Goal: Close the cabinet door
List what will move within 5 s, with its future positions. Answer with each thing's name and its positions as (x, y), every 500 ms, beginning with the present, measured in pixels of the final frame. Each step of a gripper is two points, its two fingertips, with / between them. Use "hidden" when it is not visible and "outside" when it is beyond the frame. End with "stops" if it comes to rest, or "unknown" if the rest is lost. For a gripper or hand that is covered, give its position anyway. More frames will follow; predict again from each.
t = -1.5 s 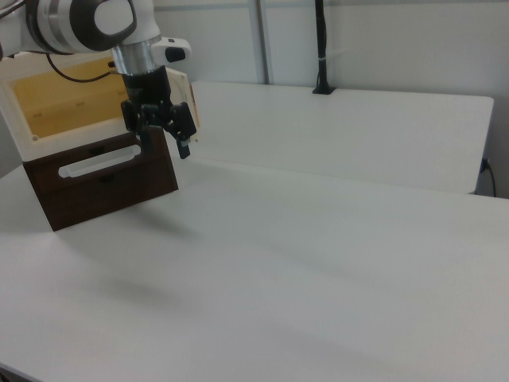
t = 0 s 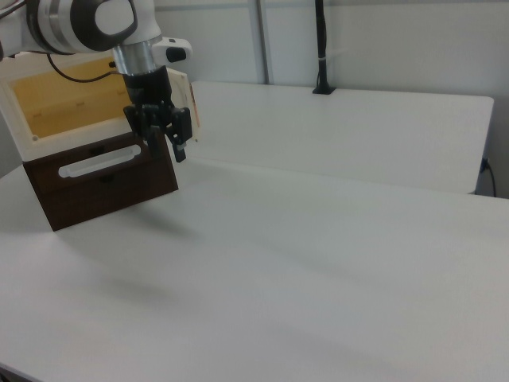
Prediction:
cream cabinet door with orange handle: (161, 96) (161, 96) (161, 96) (161, 96) (159, 97) (140, 106) (109, 106) (85, 105) (79, 100) stops
gripper: (183, 160)/(158, 156) (174, 159)/(174, 159) (188, 118)/(188, 118) (196, 62)/(195, 62) (187, 66)/(187, 66) (162, 88)/(162, 88) (111, 97)/(111, 96) (73, 86)/(72, 86) (53, 93)/(53, 93) (53, 86)/(53, 86) (60, 83)/(60, 83)

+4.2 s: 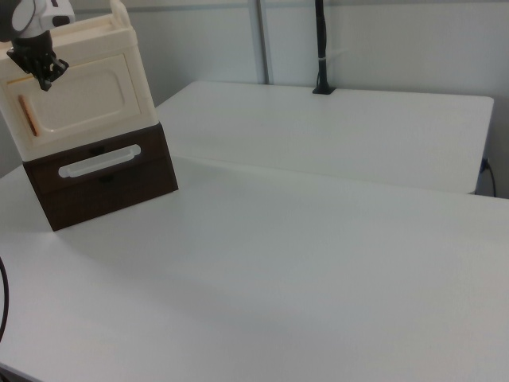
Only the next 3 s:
gripper: (47, 89)/(47, 89) (58, 87)/(57, 87) (60, 85)/(60, 84) (74, 101)/(74, 101) (146, 138)/(146, 138) (170, 147)/(168, 146) (176, 153)/(161, 152)

